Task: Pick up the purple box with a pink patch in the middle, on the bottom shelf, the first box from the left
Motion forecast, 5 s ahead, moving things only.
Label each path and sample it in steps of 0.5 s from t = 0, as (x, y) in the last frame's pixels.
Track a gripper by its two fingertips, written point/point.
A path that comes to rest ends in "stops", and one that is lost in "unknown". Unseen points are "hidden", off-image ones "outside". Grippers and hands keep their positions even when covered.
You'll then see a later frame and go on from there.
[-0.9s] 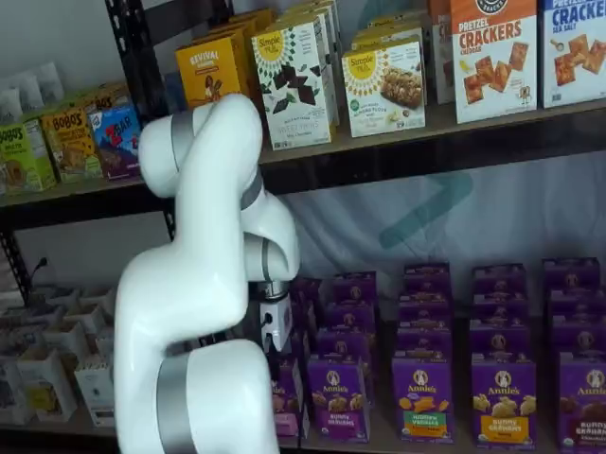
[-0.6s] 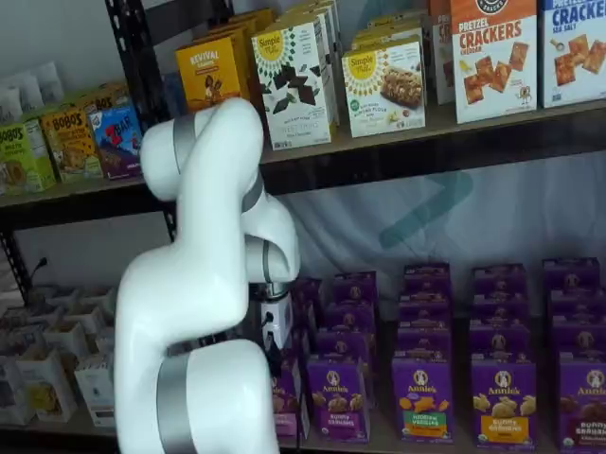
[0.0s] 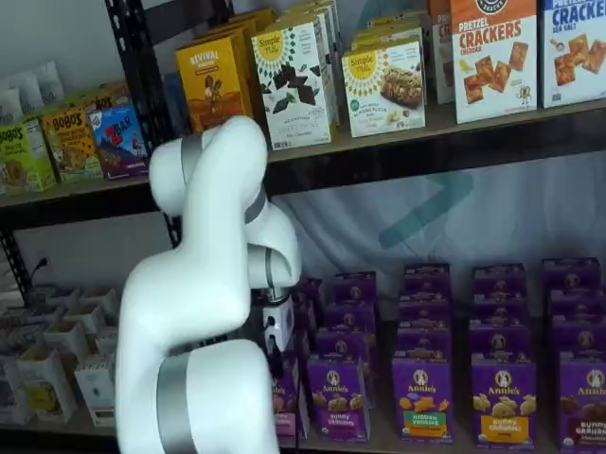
robot gripper: (281, 378)/(229, 380) (283, 381)/(234, 383) (282, 391)/(236, 393) (281, 396)/(236, 397) (280, 400)/(237, 400) (280, 400)/(237, 401) (279, 400)/(239, 401) (279, 400)/(242, 401) (278, 400)/(242, 401) (276, 400)/(240, 401) (272, 400)/(234, 401)

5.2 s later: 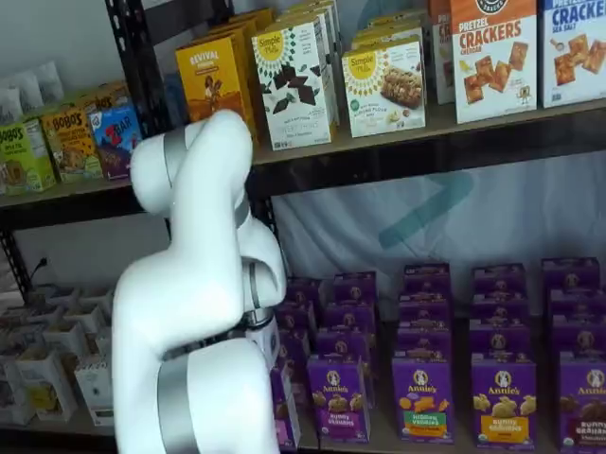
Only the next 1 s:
purple box with pink patch: (264, 402) (259, 399) (253, 397)
robot gripper: (269, 399)/(231, 400) (264, 395)/(224, 396) (258, 393)/(216, 393)

